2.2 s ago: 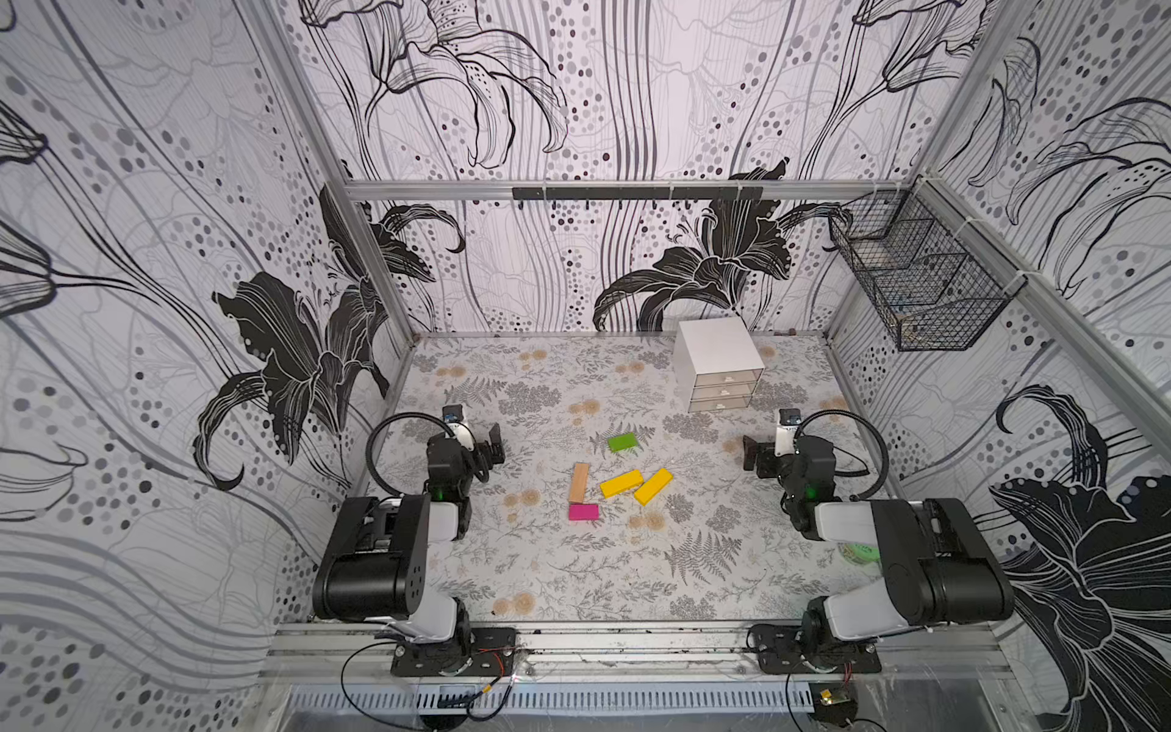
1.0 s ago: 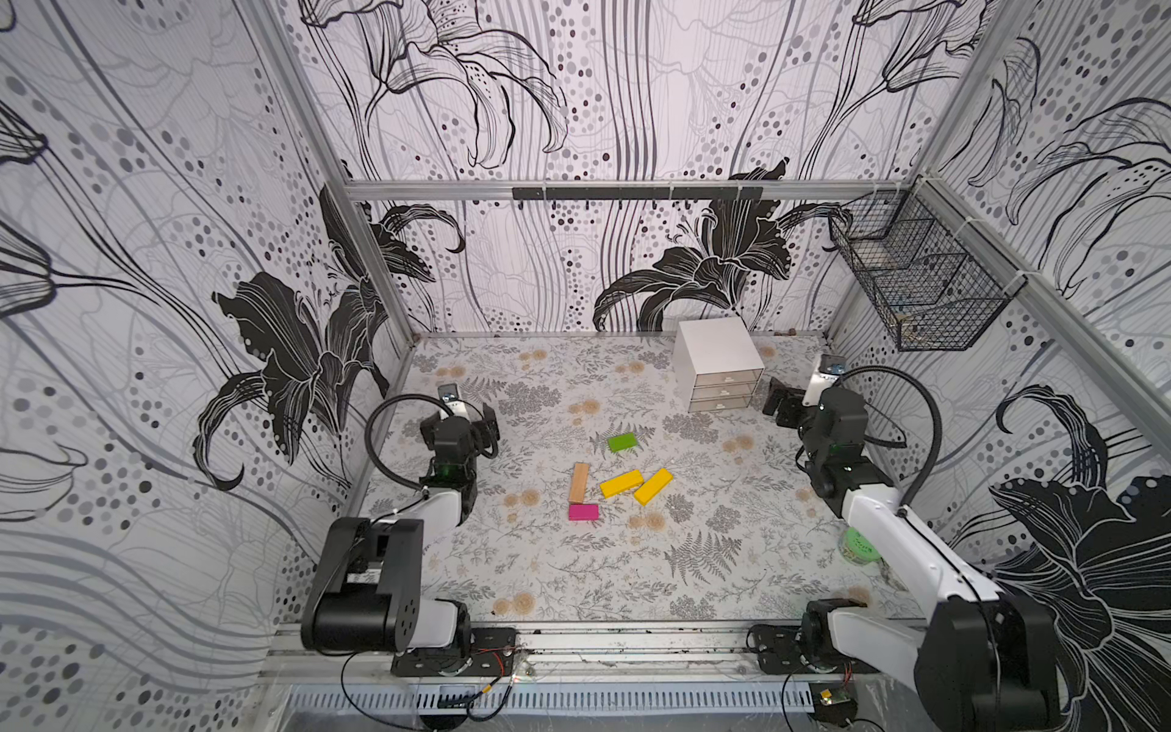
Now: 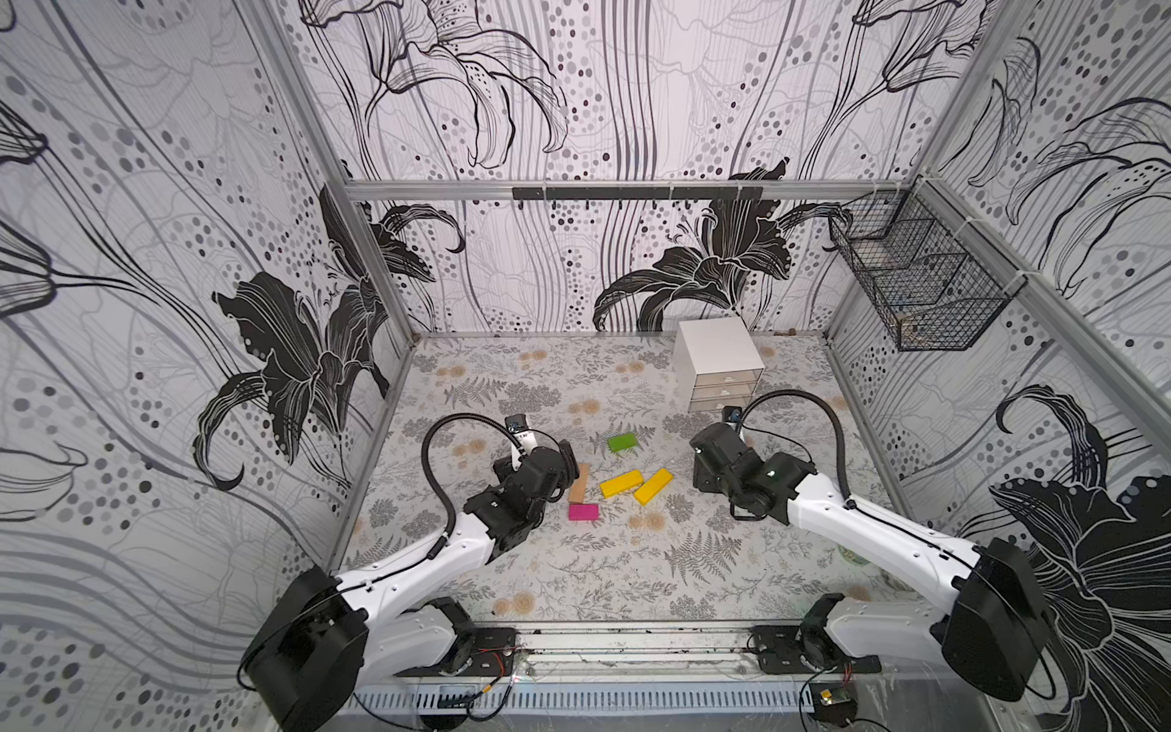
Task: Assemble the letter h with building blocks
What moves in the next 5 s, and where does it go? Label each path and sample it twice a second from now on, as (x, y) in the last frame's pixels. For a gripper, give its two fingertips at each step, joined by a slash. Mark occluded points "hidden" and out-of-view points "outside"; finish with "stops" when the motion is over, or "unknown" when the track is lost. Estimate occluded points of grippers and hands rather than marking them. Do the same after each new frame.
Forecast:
long yellow block: (622, 483) (622, 483) (622, 483) (622, 483) (622, 483) (625, 488) (645, 501) (674, 505) (684, 505) stops
long yellow block: (653, 485) (653, 485) (653, 485) (653, 485) (653, 485) (655, 486) (666, 493) (690, 497) stops
robot's left gripper: (520, 455)/(565, 444) (529, 466)/(566, 456) (555, 475)/(581, 468) (553, 479)/(585, 469) (524, 484)/(556, 469) (510, 500)/(538, 482) (513, 502)/(540, 485) (537, 492)/(561, 478) (558, 481)/(589, 468) (560, 486)/(588, 475) (563, 486)/(584, 477)
robot's right gripper: (700, 464)/(734, 467) (684, 468)/(719, 470) (666, 483)/(697, 484) (646, 478)/(678, 482) (625, 470)/(647, 474) (600, 474)/(614, 475) (624, 489)/(638, 490) (649, 498)/(667, 498) (645, 479)/(672, 481) stops

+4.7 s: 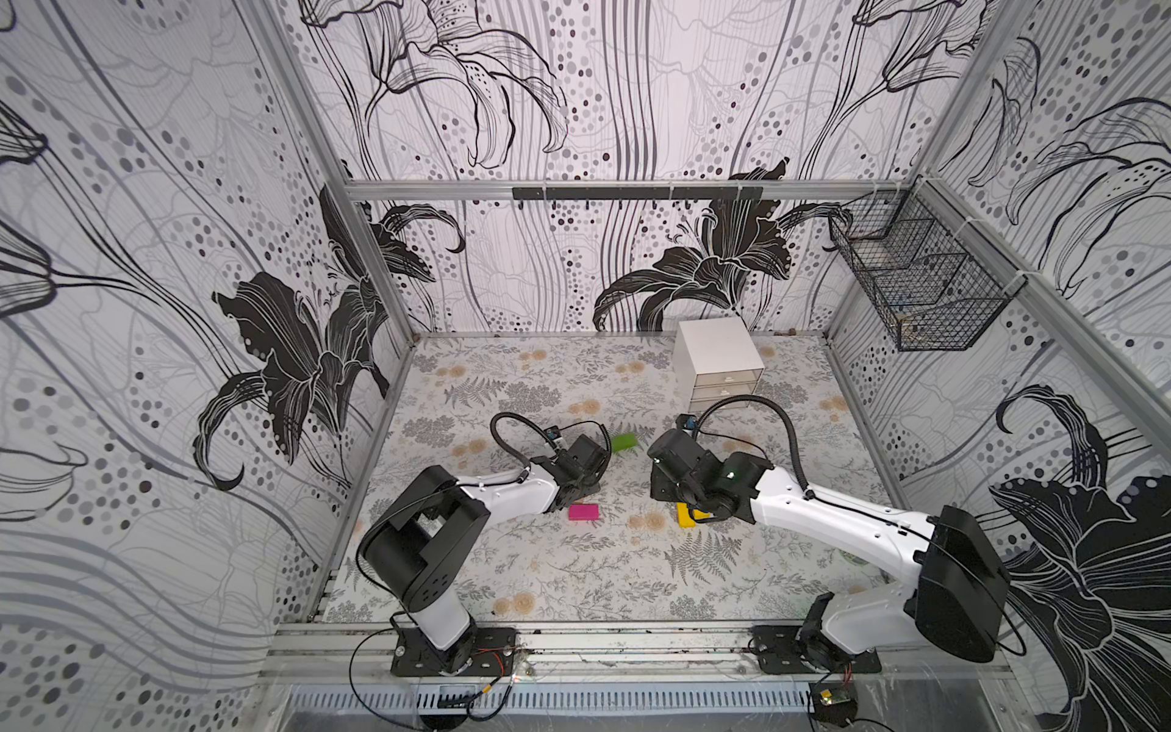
robot's left gripper: (562, 486)/(586, 477) (564, 487)/(584, 477) (559, 486)/(576, 480) (561, 484)/(573, 481) (568, 480)/(581, 478) (568, 481)/(580, 479) (567, 481)/(580, 479) (566, 482)/(579, 481) (560, 485)/(580, 483) (554, 476)/(583, 473) (502, 476)/(536, 464)
robot's right gripper: (652, 478)/(679, 480) (654, 482)/(681, 484) (657, 486)/(683, 488) (658, 488)/(685, 490) (660, 490)/(686, 493) (660, 491)/(686, 494) (660, 491)/(686, 494) (661, 491)/(687, 494) (660, 492)/(689, 495) (644, 483)/(686, 485) (609, 450)/(648, 445)

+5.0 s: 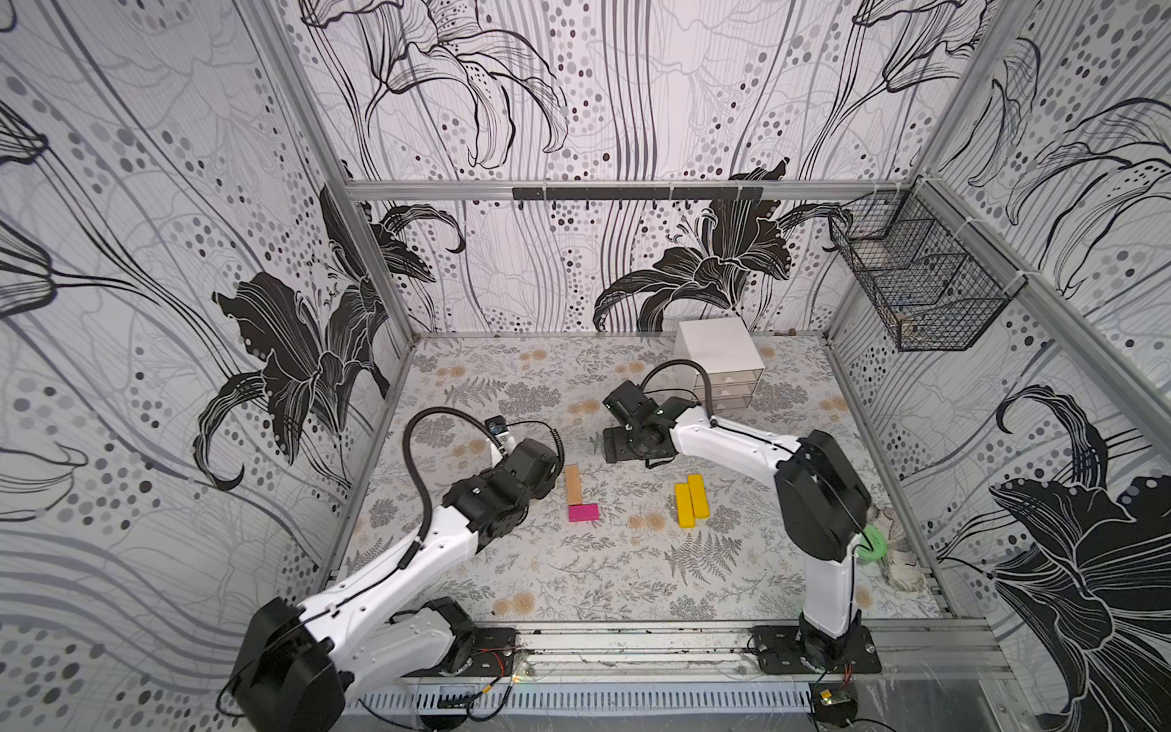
green block: hidden (624, 441) hidden hidden hidden hidden hidden (624, 501) stops
robot's left gripper: (506, 473)/(540, 462) (498, 496)/(531, 483) (507, 496)/(538, 483) (508, 495)/(539, 483) (516, 493)/(545, 481) (523, 497)/(550, 485) (523, 498)/(551, 486) (525, 500)/(552, 489) stops
robot's right gripper: (611, 449)/(650, 445) (603, 437)/(639, 429) (606, 444)/(638, 436) (613, 446)/(637, 441) (618, 490)/(645, 486) (615, 501)/(642, 499) (607, 502)/(643, 501) (613, 489)/(648, 489) (621, 481)/(648, 483) (623, 488)/(649, 490) (619, 493)/(645, 494)

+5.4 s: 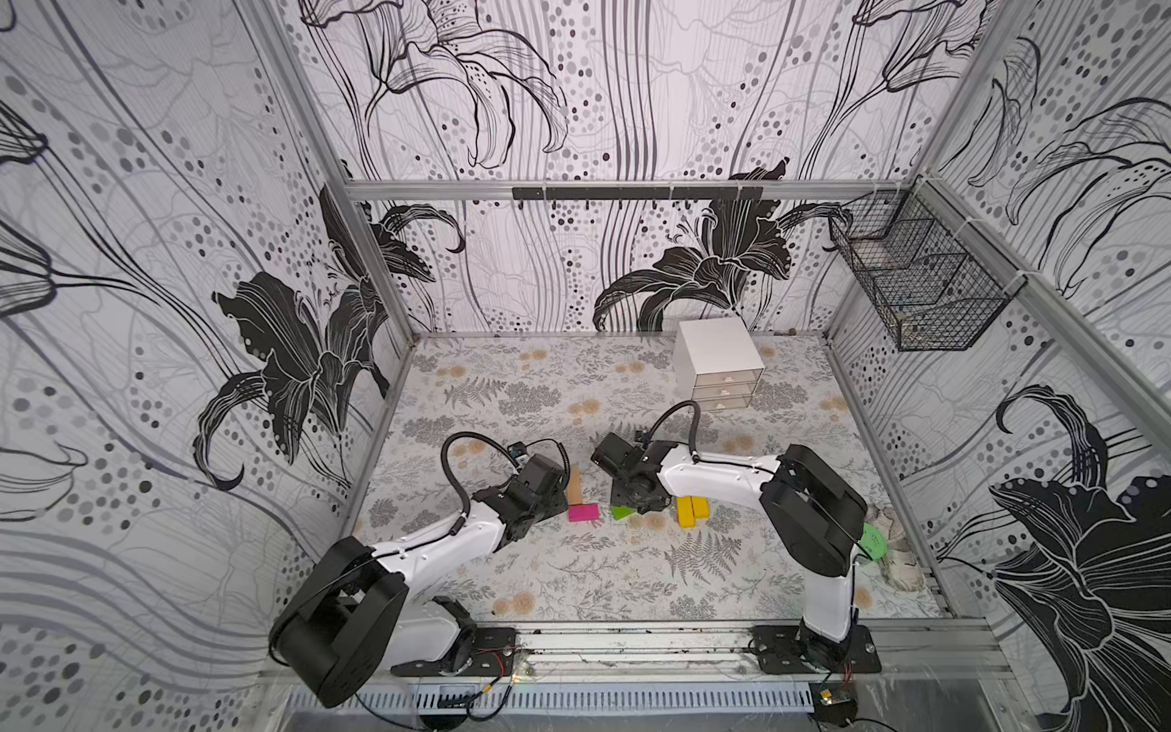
robot's left gripper: (535, 501)/(559, 492) (537, 499)/(561, 490) (539, 496)/(563, 487) (540, 496)/(562, 487) (541, 497)/(561, 490) (544, 495)/(553, 492) (549, 489)/(556, 486) (555, 486)/(560, 484) stops
robot's right gripper: (621, 494)/(646, 498) (620, 498)/(651, 502) (613, 500)/(646, 503) (632, 495)/(650, 495) (641, 519)/(652, 518) (634, 516)/(644, 516) (621, 521)/(632, 520) (615, 517)/(627, 515) (634, 488)/(647, 488) stops

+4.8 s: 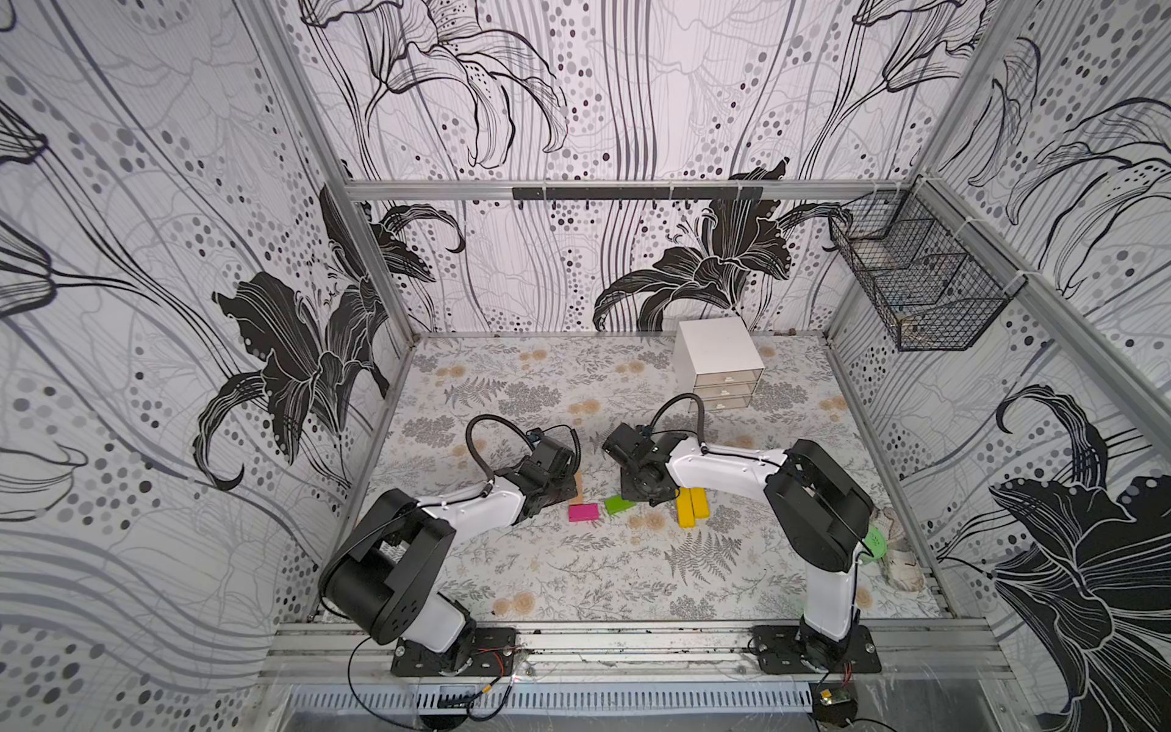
robot's left gripper: (559, 484)/(563, 483) (558, 486)/(562, 484) (557, 488)/(561, 486) (557, 488)/(561, 486) (549, 497)/(552, 496) (562, 503)/(563, 503) (558, 512)/(559, 511) (561, 516)/(562, 515) (566, 513)/(566, 513) (565, 512)/(566, 512) (559, 504)/(561, 503)
robot's right gripper: (635, 490)/(647, 490) (630, 496)/(641, 496) (630, 502)/(642, 502) (630, 505)/(642, 504) (633, 493)/(654, 493) (638, 495)/(660, 495) (640, 493)/(662, 493) (642, 493)/(664, 493) (642, 493)/(664, 493) (642, 493)/(664, 493) (651, 495)/(677, 496)

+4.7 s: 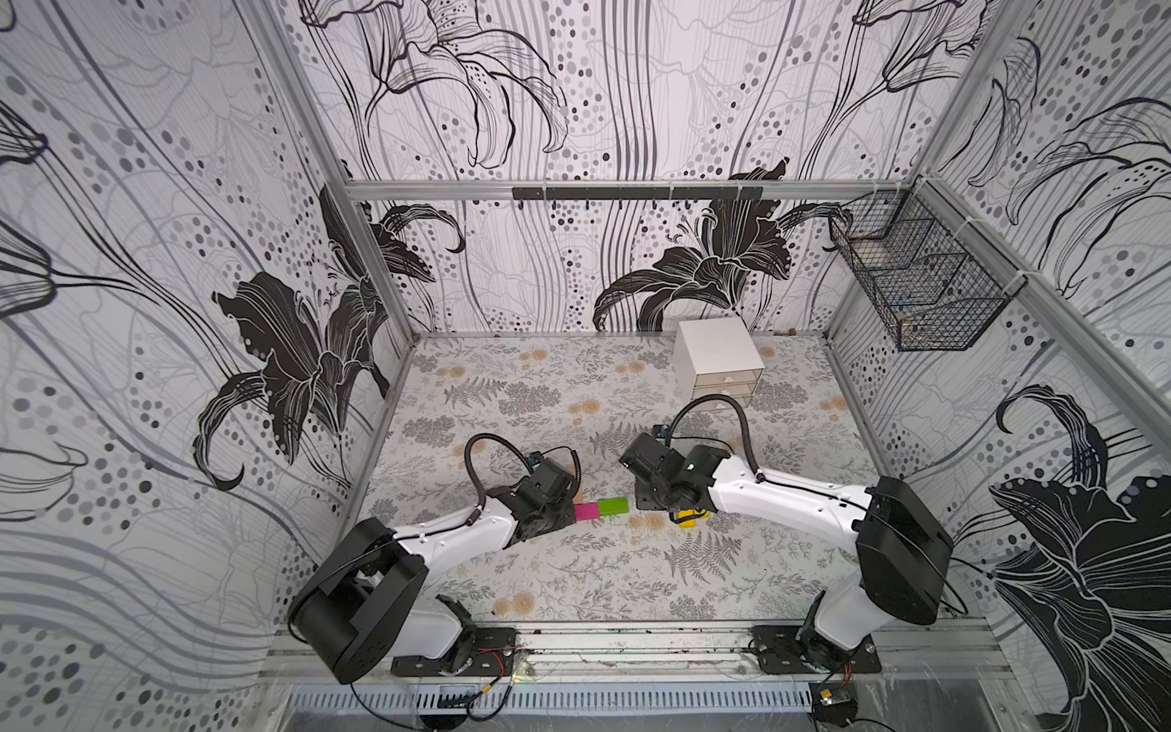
robot's left gripper: (561, 513)/(562, 513) (556, 498)/(560, 497) (551, 490)/(562, 487) (547, 487)/(559, 482) (548, 488)/(559, 484) (552, 494)/(557, 492) (552, 494)/(557, 492) (564, 507)/(566, 506) (581, 539)/(583, 538) (579, 531)/(581, 531) (580, 524)/(582, 523)
robot's right gripper: (643, 493)/(664, 493) (670, 491)/(700, 494) (688, 505)/(718, 508) (683, 508)/(713, 510) (673, 505)/(697, 505) (668, 507)/(691, 506) stops

